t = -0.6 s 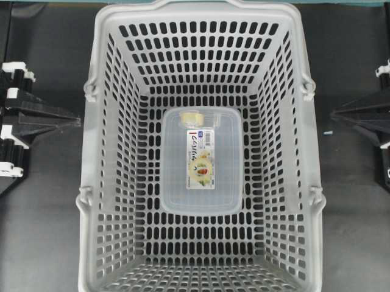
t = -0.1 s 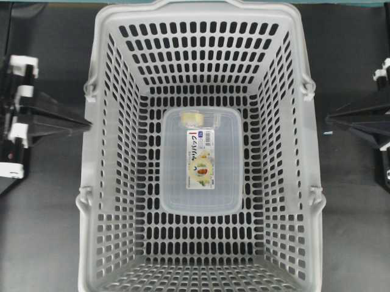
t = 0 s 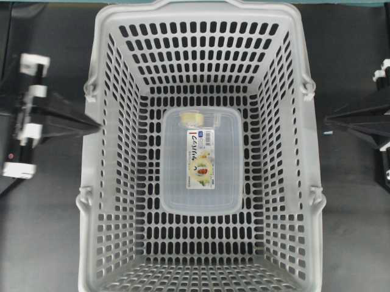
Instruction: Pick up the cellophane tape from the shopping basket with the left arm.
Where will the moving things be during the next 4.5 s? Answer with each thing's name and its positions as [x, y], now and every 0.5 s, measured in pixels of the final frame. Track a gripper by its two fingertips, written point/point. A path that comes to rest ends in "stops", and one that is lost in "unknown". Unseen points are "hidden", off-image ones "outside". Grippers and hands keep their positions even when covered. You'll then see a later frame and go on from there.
yellowish cellophane tape roll: [200, 170] [200, 170] [200, 170] [200, 170] [200, 170] [199, 170] [207, 153] [207, 145] [205, 146] [203, 147]
robot's left gripper: [104, 125]/[103, 130] [156, 137]/[155, 142] [195, 133]/[190, 180] [206, 151]/[201, 194] [202, 149]/[197, 191] [203, 159]/[200, 184] [209, 141]/[207, 170] [209, 130]/[207, 162] [205, 131]/[203, 162] [204, 131]/[202, 163]
robot's right gripper: [340, 129]/[339, 120] [340, 151]/[336, 102] [341, 152]/[337, 101] [341, 152]/[337, 101] [341, 151]/[337, 101] [341, 151]/[337, 100] [342, 151]/[338, 100] [346, 150]/[341, 98] stops

